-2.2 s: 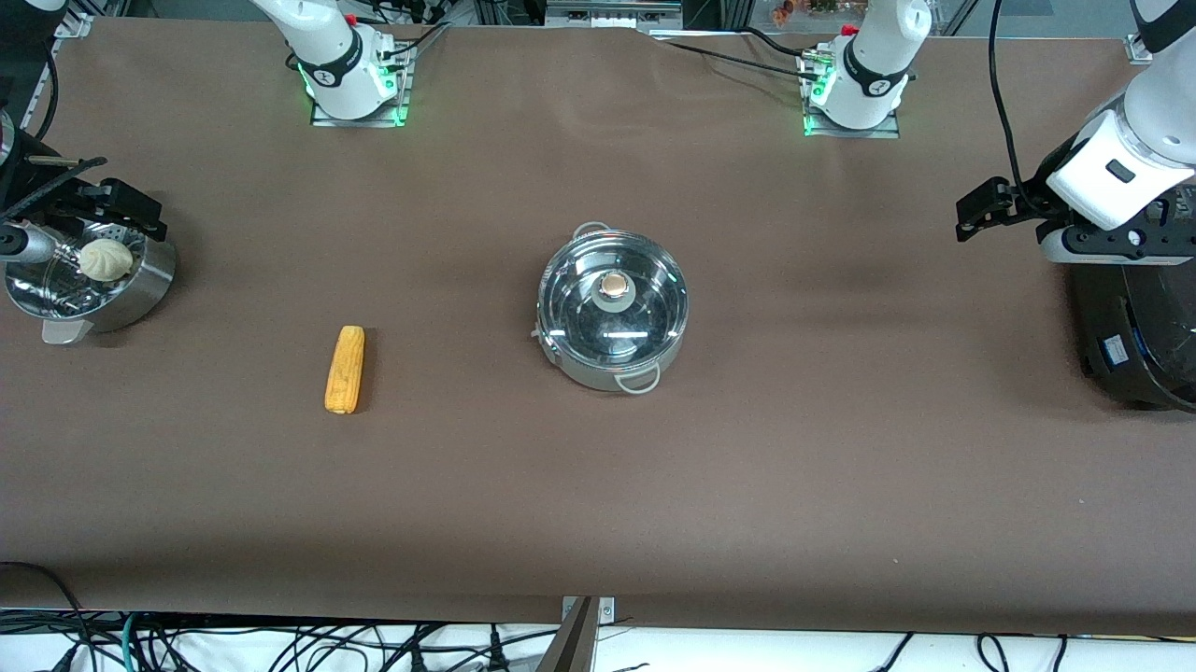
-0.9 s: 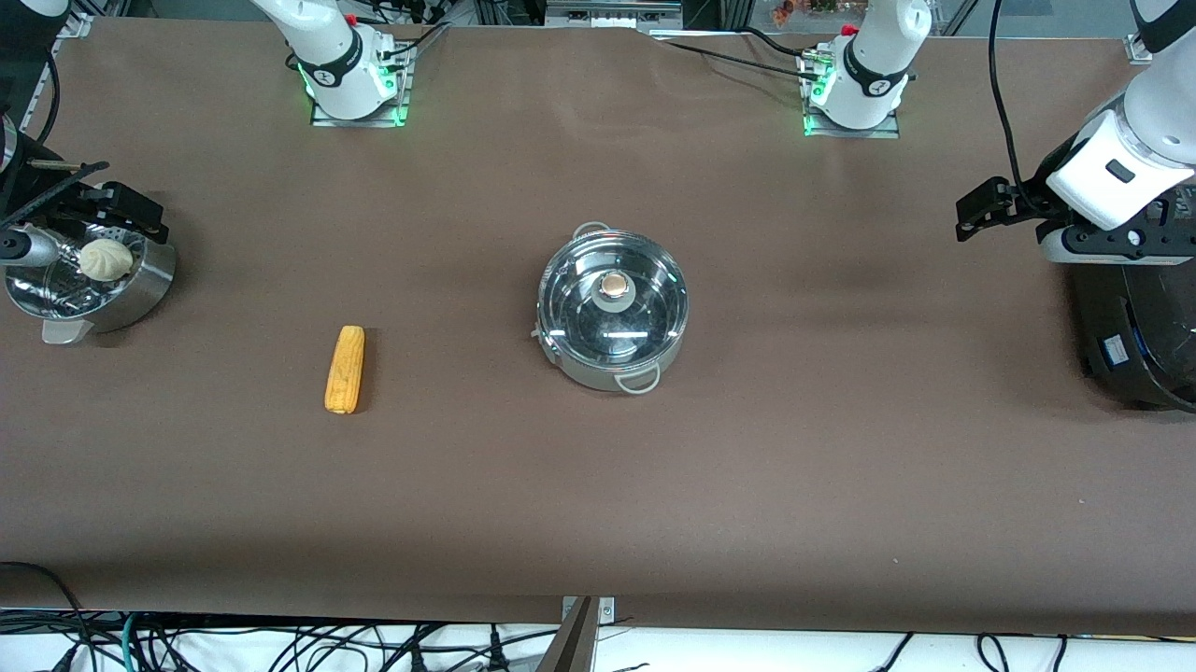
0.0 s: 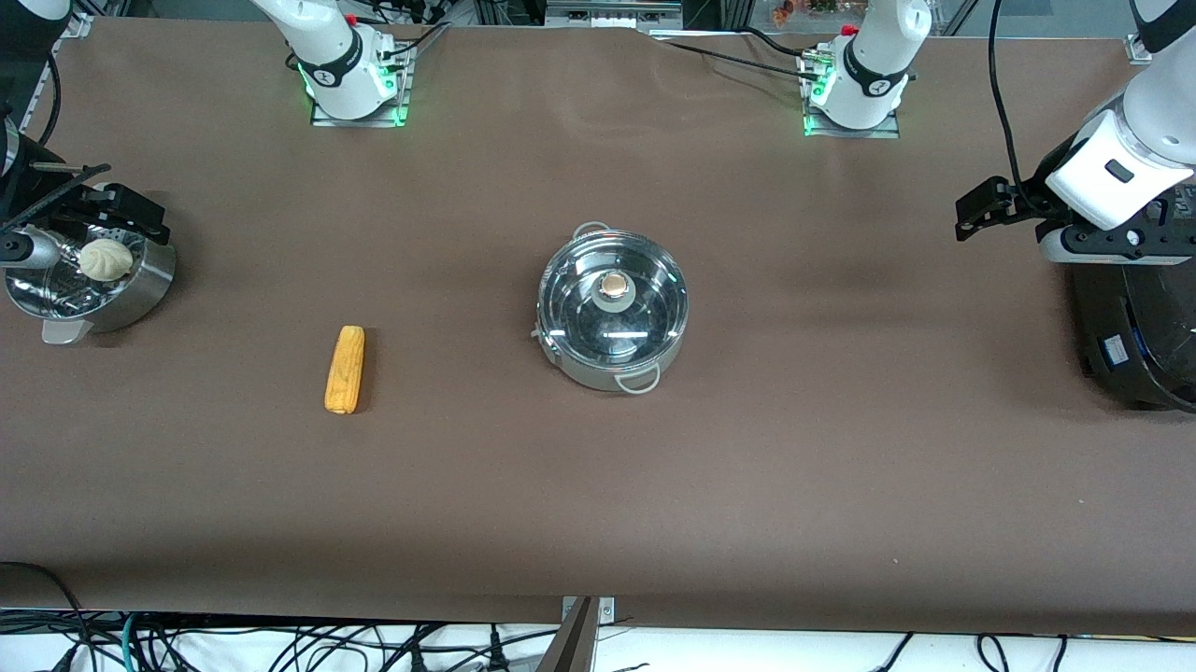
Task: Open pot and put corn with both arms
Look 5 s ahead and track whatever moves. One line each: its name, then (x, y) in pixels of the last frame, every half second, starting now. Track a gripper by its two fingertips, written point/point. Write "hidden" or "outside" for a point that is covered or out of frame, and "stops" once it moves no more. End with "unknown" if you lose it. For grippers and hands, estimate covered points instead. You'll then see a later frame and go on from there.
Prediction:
glass pot lid with knob: (613, 297) (613, 297) (613, 297) (613, 297) (613, 297) (613, 297) (613, 297) (613, 297) (613, 297) (625, 298) (740, 318)
robot's left gripper: (961, 233)/(1035, 235) (927, 222)/(1001, 228) (807, 222)/(876, 233) (671, 287)/(735, 288) (610, 295)/(668, 293) (589, 292)/(645, 290) (582, 290)/(637, 288) (591, 290)/(628, 289) (597, 291)/(626, 290) (607, 275)/(638, 273) (709, 296)/(742, 297)
robot's right gripper: (88, 235)/(163, 238) (91, 237)/(165, 240) (91, 237)/(166, 240) (108, 248)/(181, 250) (161, 272)/(227, 270) (208, 325)/(270, 324) (262, 370)/(316, 369) (297, 375)/(347, 374) (317, 376)/(359, 375) (330, 377)/(352, 377) (327, 382)/(345, 382)

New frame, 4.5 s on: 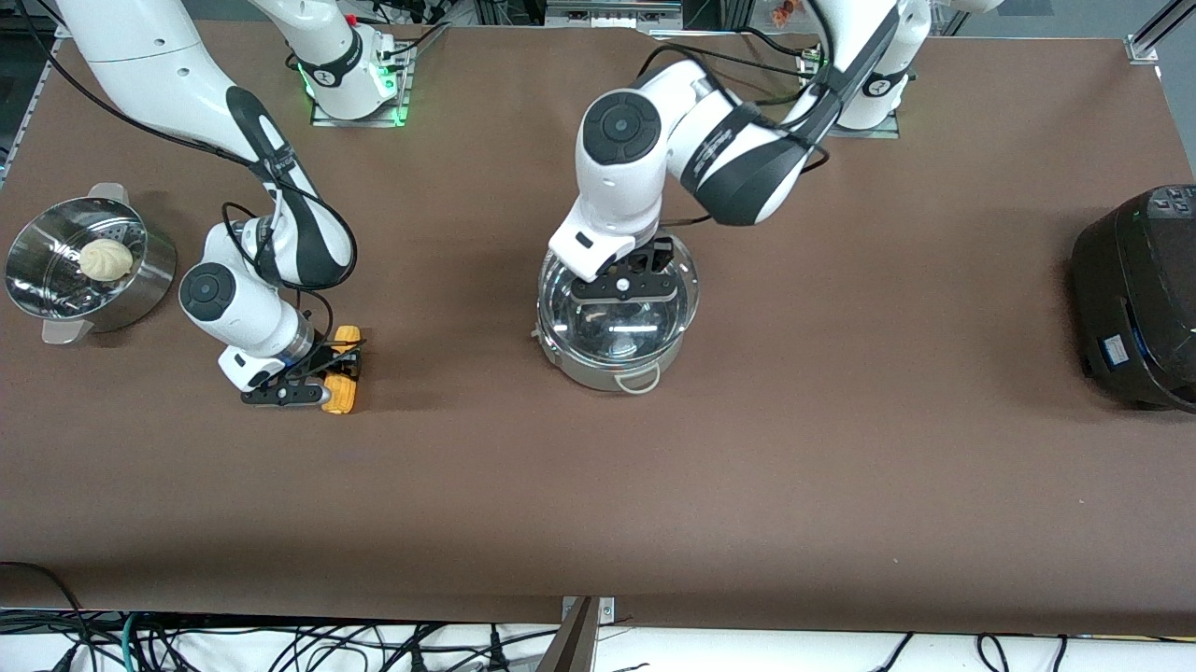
yellow corn cob: (342, 370) (339, 374) (336, 379) (433, 342) (550, 304) (602, 300) (604, 307) stops
glass pot lid with knob: (619, 297) (734, 317) (850, 337) (872, 348) (858, 349) stops
robot's left gripper: (604, 276)/(636, 275) (702, 294)/(735, 295) (847, 330)/(881, 337) (867, 346)/(897, 352) (855, 340)/(882, 347) (851, 337)/(877, 343) (843, 333)/(885, 343) (850, 324)/(902, 337) (888, 276)/(957, 290) (920, 238)/(997, 251) (963, 245)/(1040, 251)
robot's right gripper: (329, 377)/(352, 377) (328, 382)/(346, 382) (326, 387)/(346, 386) (413, 355)/(435, 356) (545, 299)/(567, 306) (588, 308)/(610, 316) (584, 302)/(621, 316) (570, 304)/(615, 323) (477, 333)/(531, 352) (303, 314)/(370, 321) (195, 249)/(266, 252)

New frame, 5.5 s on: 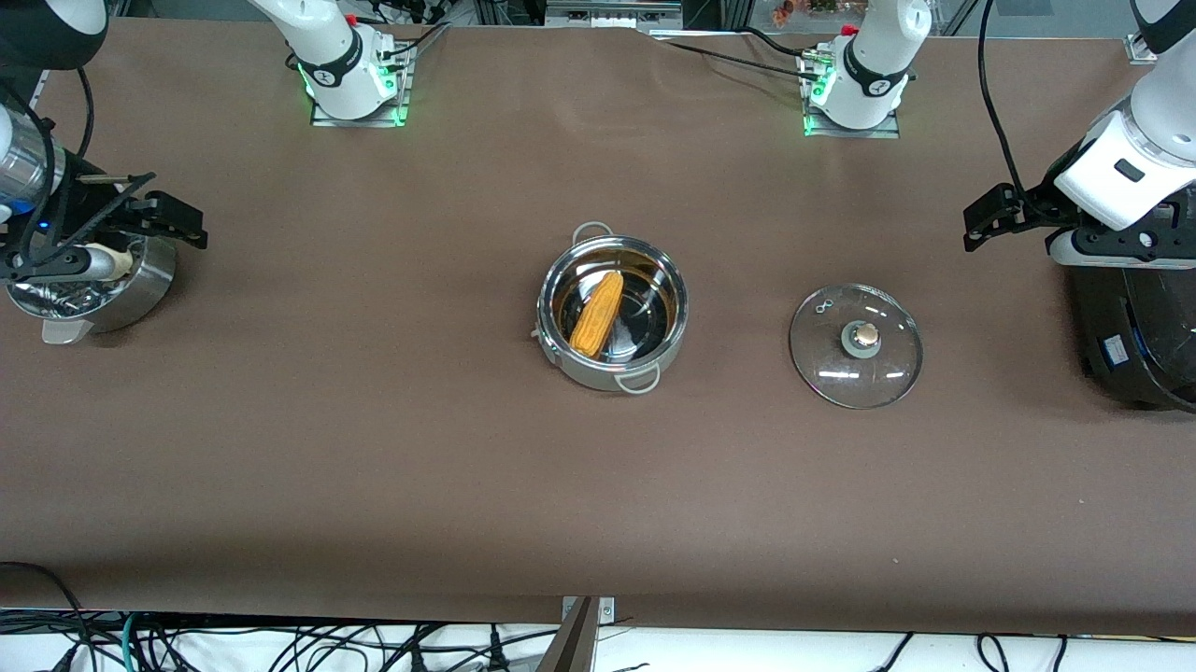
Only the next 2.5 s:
robot's right gripper: (128, 245)/(200, 242) (116, 252)/(193, 248) (110, 254)/(187, 251) stops

